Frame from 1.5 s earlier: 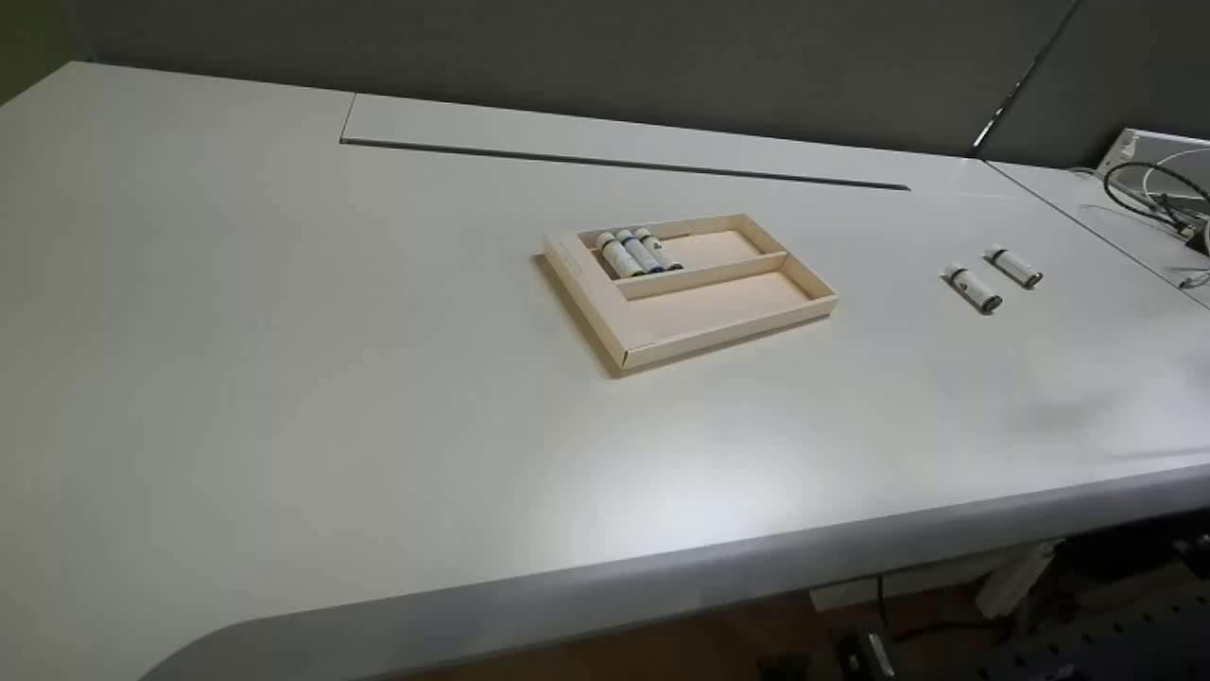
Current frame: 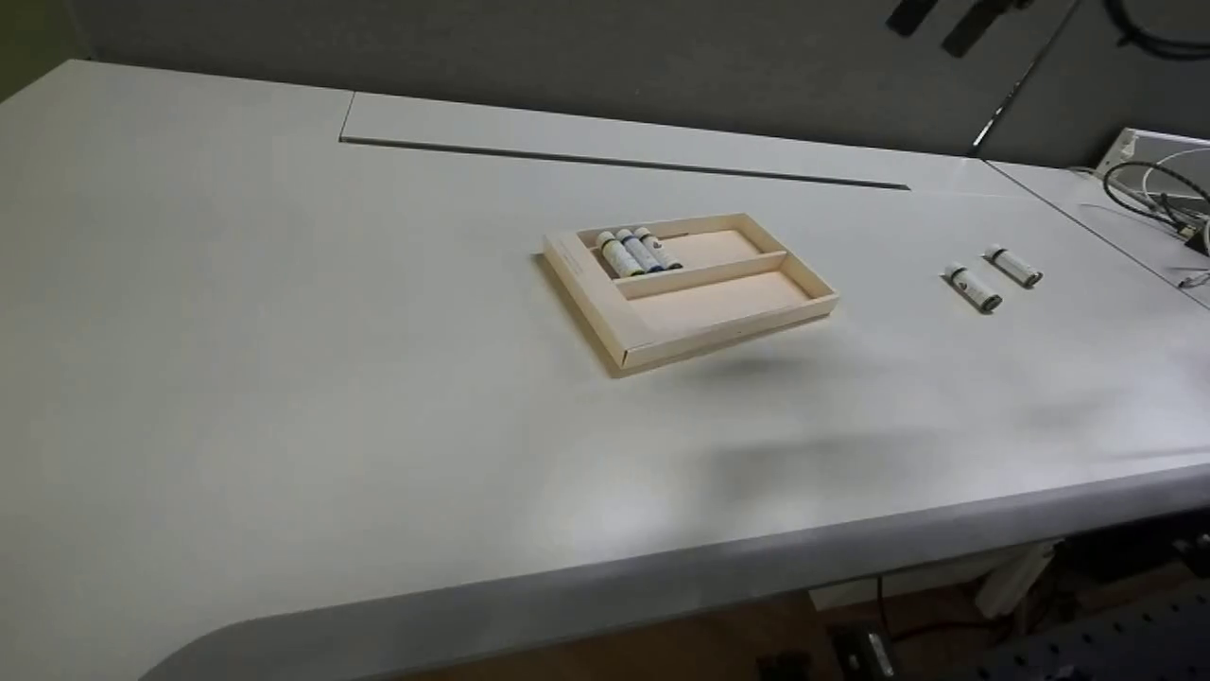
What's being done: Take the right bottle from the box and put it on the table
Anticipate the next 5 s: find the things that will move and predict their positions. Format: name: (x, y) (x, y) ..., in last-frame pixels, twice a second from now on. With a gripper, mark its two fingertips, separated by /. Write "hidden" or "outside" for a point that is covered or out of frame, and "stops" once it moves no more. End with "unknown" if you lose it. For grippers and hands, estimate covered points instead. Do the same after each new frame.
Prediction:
small white bottle with dark cap: (658, 250) (658, 250) (658, 250) (658, 250) (658, 250) (658, 250) (658, 250) (660, 250) (673, 246) (689, 244) (697, 214)
gripper: (950, 49)/(902, 31) (807, 154)/(758, 155) (815, 140)/(765, 139) (787, 171)/(737, 173) (739, 208)/(690, 214) (715, 225)/(665, 232) (707, 239)/(658, 248) (707, 241)/(658, 251) (703, 241)/(664, 249) (690, 248)/(676, 251) (697, 219)/(683, 221)

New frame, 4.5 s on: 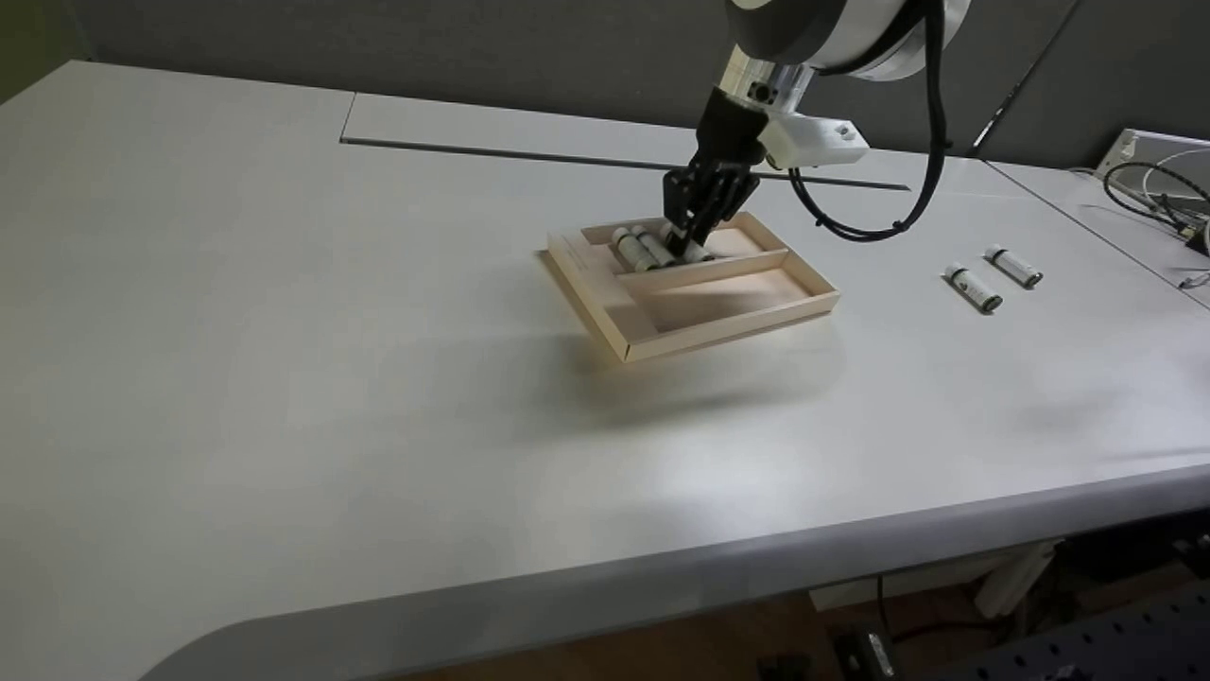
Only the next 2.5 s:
small white bottle with dark cap: (690, 244) (697, 212) (785, 192) (853, 235) (867, 257) (868, 269)
gripper: (690, 248)/(676, 251) (699, 214)/(685, 217) (784, 183)/(770, 183) (861, 234)/(849, 235) (870, 267)/(857, 268) (881, 250)/(851, 253)

